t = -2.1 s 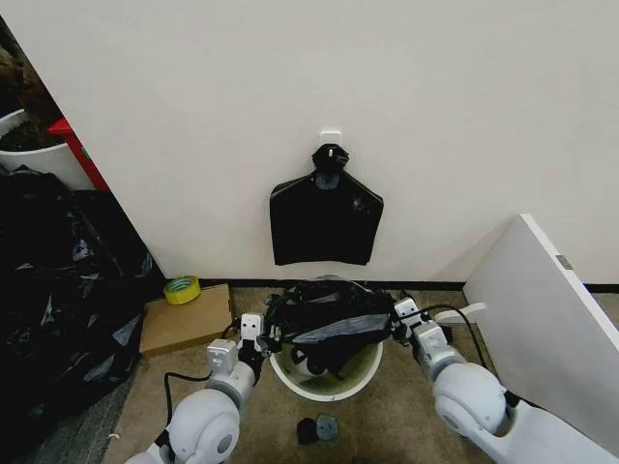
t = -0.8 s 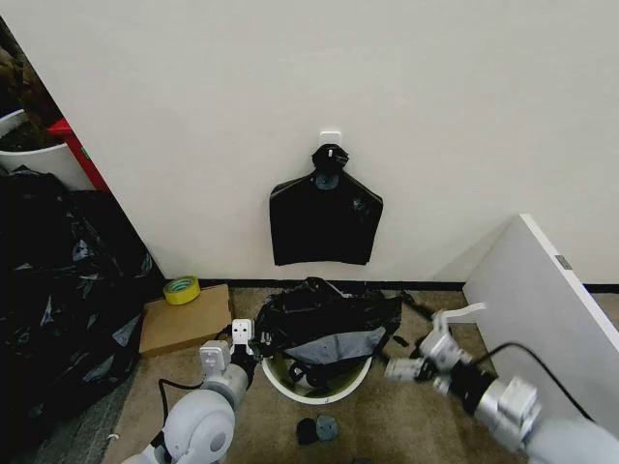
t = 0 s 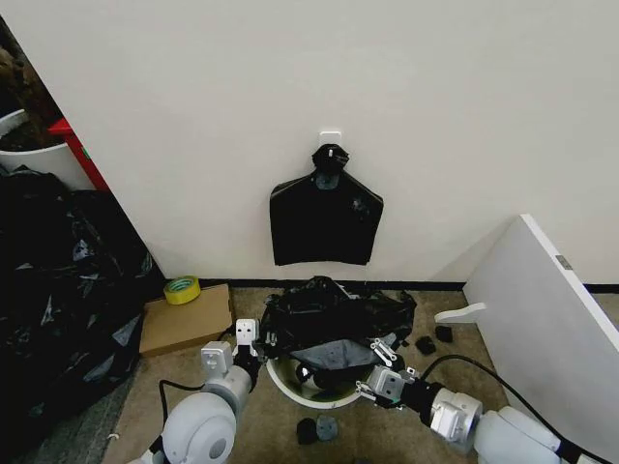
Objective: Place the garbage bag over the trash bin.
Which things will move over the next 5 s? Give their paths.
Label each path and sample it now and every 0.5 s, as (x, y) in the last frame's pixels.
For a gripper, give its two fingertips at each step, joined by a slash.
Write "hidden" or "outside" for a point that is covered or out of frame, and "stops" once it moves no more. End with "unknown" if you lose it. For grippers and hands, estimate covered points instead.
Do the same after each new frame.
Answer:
black garbage bag: (334, 327) (332, 331) (326, 340) (318, 350) (317, 352) (316, 353) (309, 342) (303, 333) (305, 333) (310, 336) (310, 337)
white round trash bin: (322, 346) (323, 344) (319, 345) (318, 339) (322, 335) (322, 334) (313, 324) (306, 316) (311, 317) (321, 323) (325, 324)
robot's left gripper: (275, 324)/(276, 324) (276, 324)/(276, 324) (270, 330)/(271, 330) (270, 327)/(270, 327) (271, 328)/(272, 328) (269, 334)/(270, 334) (262, 323)/(263, 323) (255, 316)/(255, 316) (263, 314)/(264, 313) (271, 316)/(271, 316) (273, 317)/(274, 316)
robot's right gripper: (350, 340)/(340, 365) (338, 357)/(337, 358) (333, 377)/(333, 377) (326, 424)/(326, 424) (331, 425)/(331, 426) (346, 392)/(346, 393) (346, 405)/(345, 420) (345, 389)/(340, 435) (357, 305)/(326, 346) (336, 317)/(308, 344) (327, 332)/(314, 343)

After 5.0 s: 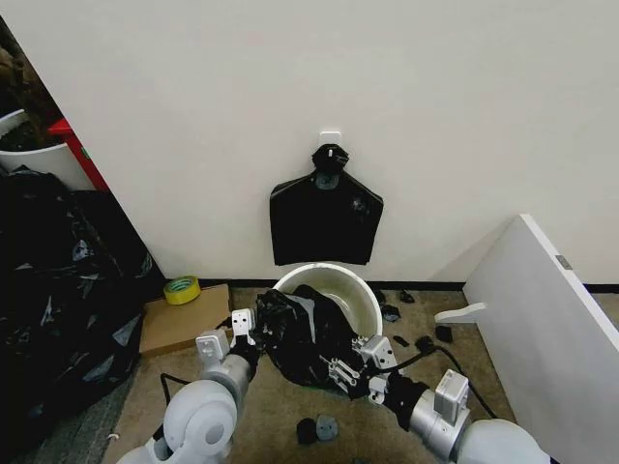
black garbage bag: (310, 337) (314, 338) (316, 341) (323, 349) (324, 345) (325, 341) (323, 335) (316, 329) (315, 327) (317, 328) (321, 329)
white round trash bin: (325, 324) (331, 324) (330, 326) (329, 337) (333, 348) (336, 358) (329, 344) (322, 333) (320, 329) (323, 332) (327, 334)
robot's left gripper: (273, 317)/(274, 316) (278, 316)/(279, 316) (279, 316)/(280, 316) (279, 323)/(280, 323) (280, 326)/(281, 326) (284, 326)/(284, 326) (278, 311)/(279, 311) (272, 308)/(273, 309) (268, 315)/(269, 315) (273, 316)/(274, 316) (275, 316)/(276, 316)
robot's right gripper: (327, 332)/(314, 343) (324, 337)/(314, 345) (321, 340)/(321, 340) (352, 306)/(352, 306) (365, 270)/(364, 270) (372, 267)/(372, 267) (391, 287)/(391, 287) (403, 281)/(402, 281) (369, 289)/(350, 304) (379, 298)/(349, 323) (372, 303)/(362, 311)

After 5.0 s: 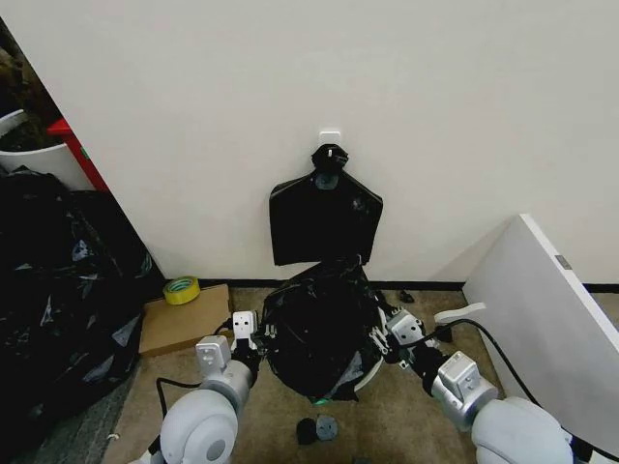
black garbage bag: (321, 329) (324, 329) (327, 320) (325, 321) (323, 322) (322, 323) (325, 324) (325, 322) (324, 320) (322, 319) (311, 314)
white round trash bin: (327, 334) (328, 334) (329, 328) (326, 328) (324, 328) (322, 328) (324, 328) (323, 325) (323, 321) (320, 319) (310, 315)
robot's left gripper: (275, 316)/(276, 316) (276, 316)/(277, 316) (276, 314)/(276, 314) (273, 311)/(274, 310) (267, 312)/(268, 312) (271, 312)/(271, 312) (271, 312)/(271, 312) (275, 311)/(275, 311) (277, 304)/(277, 304) (272, 308)/(272, 308) (262, 307)/(262, 307)
robot's right gripper: (372, 303)/(362, 311) (371, 308)/(371, 308) (389, 295)/(389, 295) (405, 299)/(405, 299) (395, 279)/(377, 283) (390, 289)/(371, 291) (383, 287)/(383, 287) (403, 285)/(402, 285) (385, 330)/(385, 330) (393, 320)/(387, 320) (417, 317)/(389, 324)

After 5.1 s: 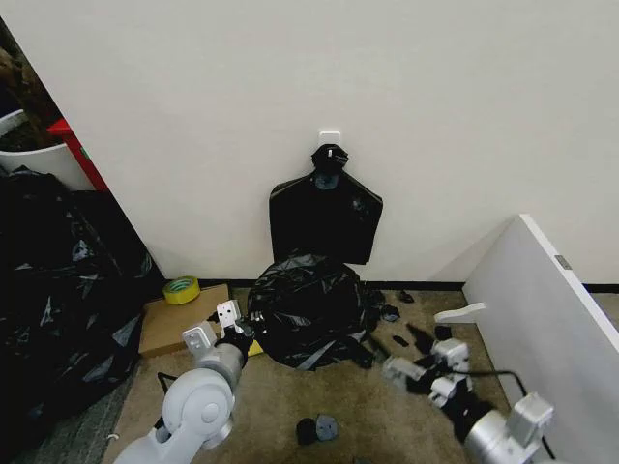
black garbage bag: (309, 312) (312, 314) (311, 313) (309, 311) (309, 311) (310, 312) (310, 314) (316, 320) (324, 328) (331, 335) (331, 335)
white round trash bin: (309, 313) (312, 315) (311, 314) (309, 313) (309, 313) (310, 314) (311, 315) (318, 318) (327, 321) (336, 325) (336, 324)
robot's left gripper: (262, 307)/(262, 307) (265, 308)/(265, 308) (266, 305)/(266, 304) (266, 306)/(267, 306) (266, 304)/(267, 304) (272, 309)/(272, 308) (267, 307)/(267, 307) (263, 307)/(264, 307) (270, 285)/(271, 285) (281, 293)/(281, 294) (285, 294)/(286, 294)
robot's right gripper: (405, 326)/(372, 337) (368, 347)/(338, 358) (351, 352)/(343, 355) (347, 357)/(347, 357) (351, 380)/(350, 380) (350, 380)/(350, 380) (376, 381)/(363, 388) (392, 318)/(364, 327) (410, 262)/(391, 260) (389, 272)/(372, 274) (378, 283)/(365, 287)

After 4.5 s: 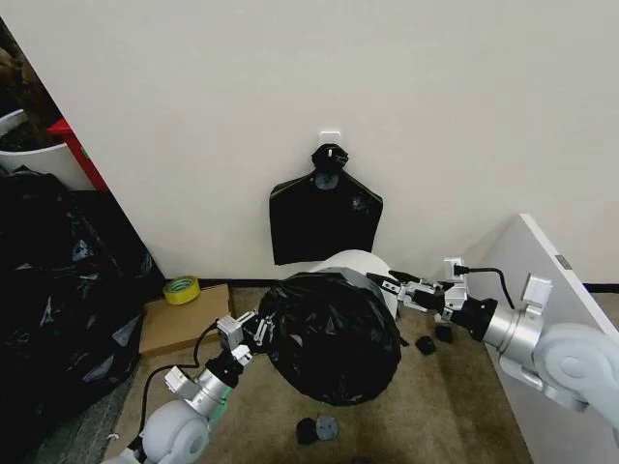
black garbage bag: (331, 335) (331, 335) (332, 334) (337, 335) (342, 335) stops
white round trash bin: (336, 325) (336, 324) (336, 324) (340, 327) (345, 330) (346, 334) (346, 336) stops
robot's left gripper: (281, 293)/(281, 294) (285, 294)/(286, 294) (284, 293)/(284, 293) (287, 292)/(288, 292) (293, 294)/(294, 294) (294, 296)/(294, 297) (294, 300)/(295, 300) (279, 297)/(280, 297) (279, 301)/(280, 301) (298, 313)/(299, 313) (295, 314)/(295, 314)
robot's right gripper: (389, 272)/(372, 274) (378, 283)/(365, 287) (371, 285)/(368, 286) (376, 276)/(376, 276) (385, 269)/(385, 269) (385, 276)/(383, 276) (402, 269)/(388, 273) (417, 260)/(392, 263) (375, 293)/(360, 298) (346, 338)/(346, 339) (323, 335)/(323, 335)

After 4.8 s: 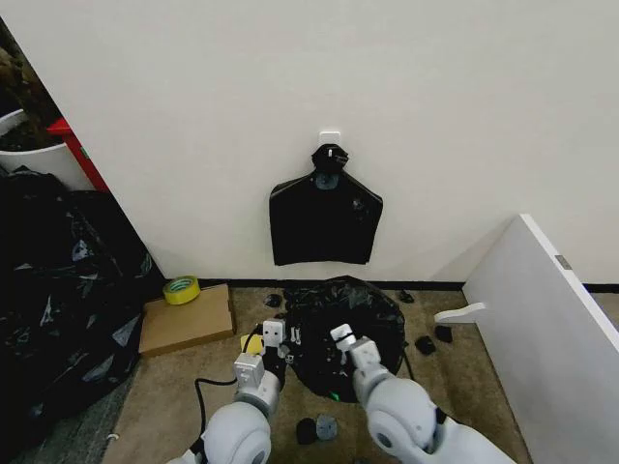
black garbage bag: (345, 337) (343, 338) (341, 339) (339, 340) (340, 340) (341, 340) (342, 339) (347, 342) (343, 342) (328, 339) (316, 339)
white round trash bin: (346, 339) (344, 340) (342, 341) (339, 342) (340, 342) (342, 342) (343, 342) (348, 345) (344, 344) (329, 341) (316, 341)
robot's left gripper: (298, 314)/(298, 314) (294, 314)/(295, 315) (293, 313)/(293, 314) (289, 313)/(289, 313) (291, 312)/(292, 313) (292, 312)/(293, 312) (294, 313)/(295, 313) (300, 313)/(300, 313) (300, 314)/(301, 314) (278, 317)/(279, 317) (269, 338)/(270, 338)
robot's right gripper: (329, 338)/(329, 338) (319, 333)/(319, 333) (323, 326)/(323, 326) (317, 324)/(317, 324) (322, 317)/(322, 317) (315, 316)/(315, 316) (307, 319)/(307, 319) (309, 322)/(309, 323) (309, 320)/(309, 320) (330, 312)/(317, 319) (374, 296)/(338, 310)

